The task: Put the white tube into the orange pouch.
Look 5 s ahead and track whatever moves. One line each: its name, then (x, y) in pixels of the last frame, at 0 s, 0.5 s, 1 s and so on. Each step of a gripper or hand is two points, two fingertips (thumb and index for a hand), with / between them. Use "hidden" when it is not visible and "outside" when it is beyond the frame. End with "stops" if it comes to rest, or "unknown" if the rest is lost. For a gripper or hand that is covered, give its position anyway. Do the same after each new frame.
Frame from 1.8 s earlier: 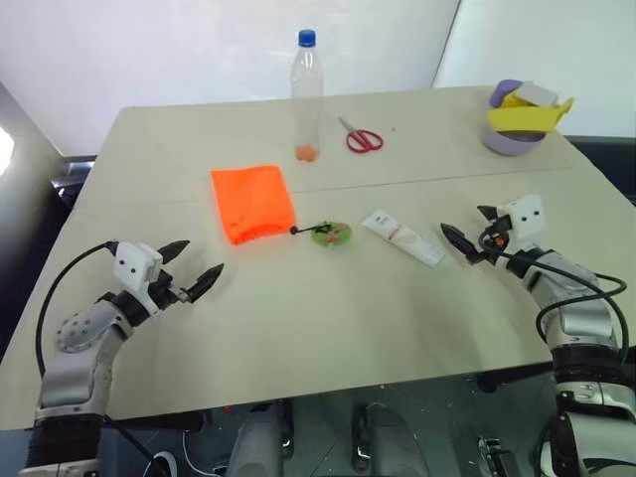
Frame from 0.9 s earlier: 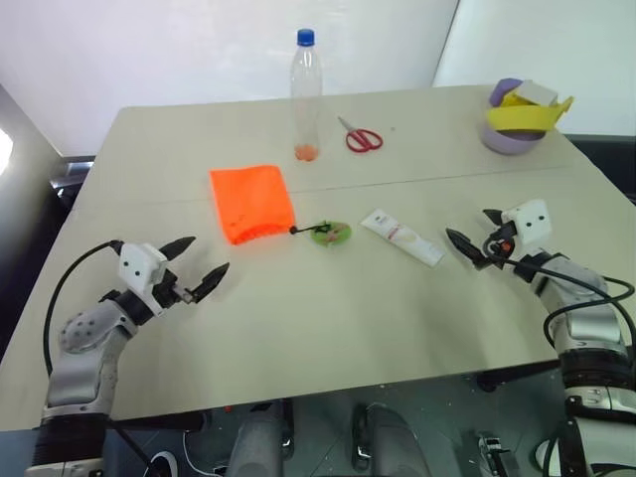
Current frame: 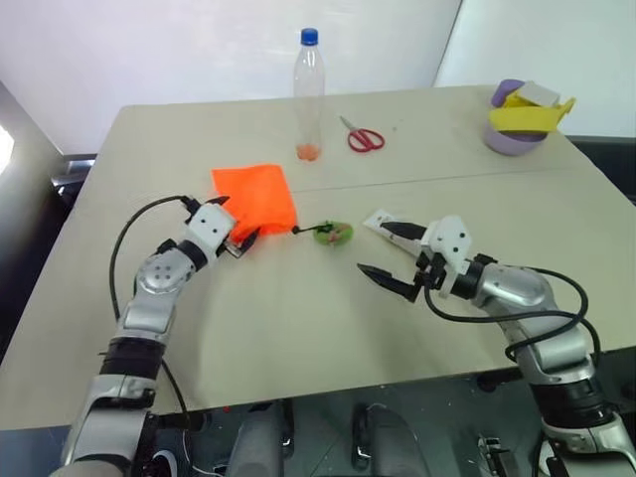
orange drawstring pouch: (253, 202) (252, 203) (253, 206) (254, 218) (255, 230) (255, 235) (251, 235) (246, 235) (244, 232) (241, 230) (239, 227)
white tube: (403, 238) (403, 238) (403, 238) (403, 238) (403, 238) (402, 237) (401, 236) (364, 271) (325, 286) (300, 272) (274, 257)
green drawstring pull ring: (332, 234) (332, 234) (332, 234) (324, 231) (316, 229) (312, 229) (311, 229) (307, 228) (303, 228) (298, 228) (292, 228)
left gripper: (230, 197)/(260, 229) (252, 209)/(258, 225) (252, 218)/(257, 226) (257, 228)/(263, 236) (262, 237)/(269, 245) (264, 242)/(272, 250) (258, 244)/(265, 253) (257, 241)/(262, 251) (259, 241)/(264, 249) (262, 246)/(267, 252) (264, 251)/(269, 255)
right gripper: (380, 225)/(357, 264) (385, 223)/(361, 261) (403, 215)/(375, 250) (423, 221)/(394, 252) (442, 228)/(414, 255) (440, 234)/(412, 260) (430, 241)/(409, 260) (396, 272)/(381, 293) (358, 285)/(344, 308) (333, 274)/(320, 294) (308, 263)/(295, 280)

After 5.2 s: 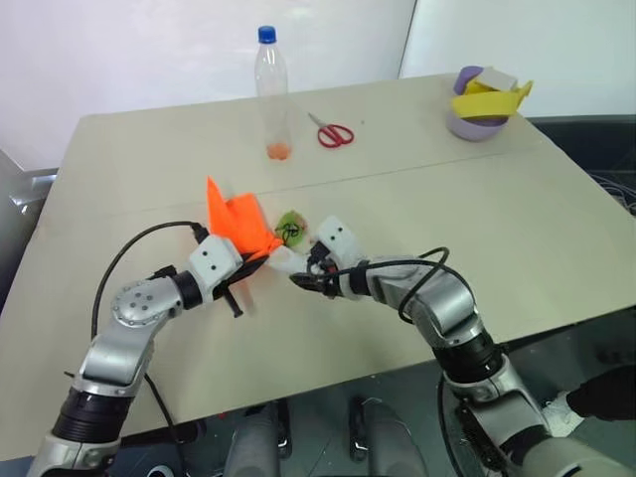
orange drawstring pouch: (238, 227) (227, 241) (221, 238) (219, 237) (222, 234) (227, 236) (225, 236) (225, 236) (224, 234) (222, 234) (219, 236)
white tube: (267, 253) (235, 249) (229, 247) (228, 246) (232, 245) (237, 246) (235, 246) (235, 246) (232, 244) (222, 240) (218, 240)
left gripper: (263, 252)/(269, 255) (252, 273)/(256, 275) (252, 270)/(256, 273) (253, 268)/(257, 271) (263, 253)/(267, 255) (264, 259)/(268, 261) (258, 264)/(262, 266) (259, 258)/(263, 260) (261, 257)/(265, 259) (262, 257)/(266, 260) (253, 261)/(257, 263)
right gripper: (302, 260)/(289, 276) (268, 257)/(258, 272) (258, 255)/(249, 270) (257, 253)/(248, 270) (261, 255)/(243, 289) (305, 254)/(285, 286) (318, 244)/(303, 265) (299, 263)/(294, 271) (285, 266)/(280, 271) (268, 253)/(265, 258) (298, 242)/(284, 272)

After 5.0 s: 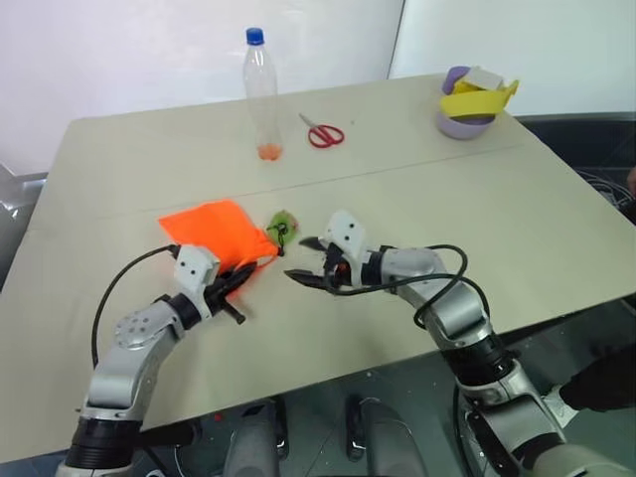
orange drawstring pouch: (219, 236) (214, 235) (214, 235) (215, 235) (215, 235) (212, 235) (206, 238) (201, 240) stops
green drawstring pull ring: (282, 228) (276, 227) (276, 226) (290, 216) (322, 196) (340, 178) (330, 175) (320, 171) (316, 170) stops
left gripper: (253, 261)/(257, 263) (251, 260)/(255, 262) (252, 262)/(256, 264) (251, 258)/(259, 263) (246, 246)/(267, 261) (246, 222)/(274, 242) (255, 218)/(287, 237) (264, 214)/(300, 232) (258, 211)/(296, 227) (262, 212)/(299, 228) (278, 221)/(288, 225)
right gripper: (298, 242)/(284, 272) (301, 193)/(280, 213) (287, 206)/(277, 223) (295, 207)/(292, 215) (330, 187)/(328, 192) (350, 169)/(348, 173) (339, 165)/(337, 169) (329, 161)/(327, 165) (326, 159)/(324, 163) stops
human hand: outside outside (631, 177)/(623, 185) (632, 181)/(625, 189) (633, 184)/(626, 192) (628, 179)/(621, 187) (621, 174)/(613, 182) (613, 169)/(604, 177) stops

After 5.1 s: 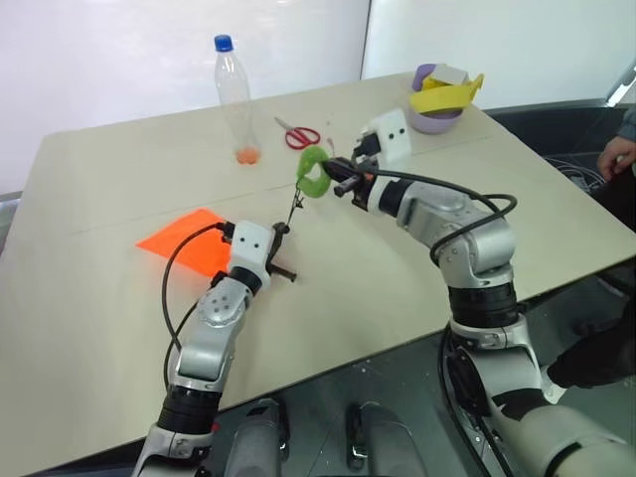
orange drawstring pouch: (202, 241) (202, 241) (202, 241) (202, 241) (202, 241) (202, 241) (202, 241) (202, 241) (202, 242) (207, 245) (215, 248)
green drawstring pull ring: (314, 171) (313, 170) (311, 171) (309, 173) (311, 174) (309, 172) (306, 170) (306, 170) (307, 170) (341, 165) (385, 164)
left gripper: (281, 223)/(285, 225) (276, 219)/(288, 225) (273, 216)/(307, 232) (271, 215)/(299, 228) (282, 220)/(291, 224) (272, 212)/(298, 226) (262, 212)/(296, 229) (265, 214)/(297, 228) (276, 218)/(293, 225) (275, 232)/(283, 237) (263, 244)/(274, 254)
right gripper: (323, 160)/(321, 164) (323, 160)/(321, 164) (321, 161)/(319, 165) (320, 162)/(318, 166) (320, 162)/(318, 166) (319, 162)/(317, 166) (316, 160)/(314, 164) (316, 160)/(314, 164) (317, 160)/(315, 164) (351, 155)/(350, 159) (401, 152)/(395, 157)
human hand: (615, 171)/(605, 180) (608, 170)/(598, 179) (602, 169)/(592, 178) (597, 171)/(587, 180) stops

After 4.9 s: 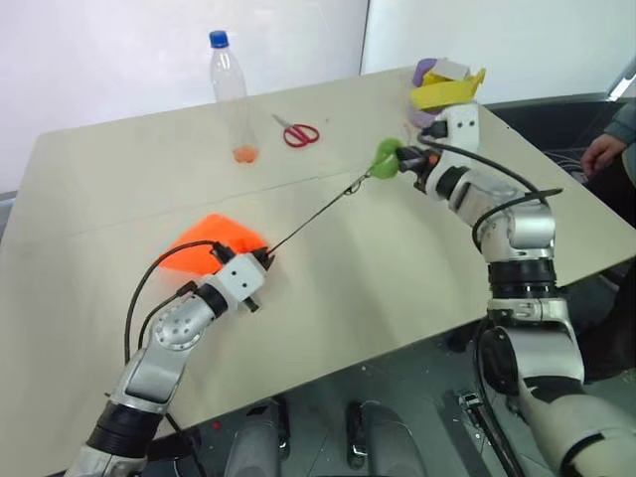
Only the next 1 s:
green drawstring pull ring: (387, 159) (379, 182) (368, 202)
left gripper: (267, 247)/(274, 255) (247, 230)/(275, 250) (210, 222)/(246, 246)
right gripper: (397, 149)/(396, 153) (417, 164)/(391, 175) (424, 191)/(393, 214)
human hand: (596, 167)/(586, 176) (599, 168)/(590, 177) (620, 181)/(613, 189)

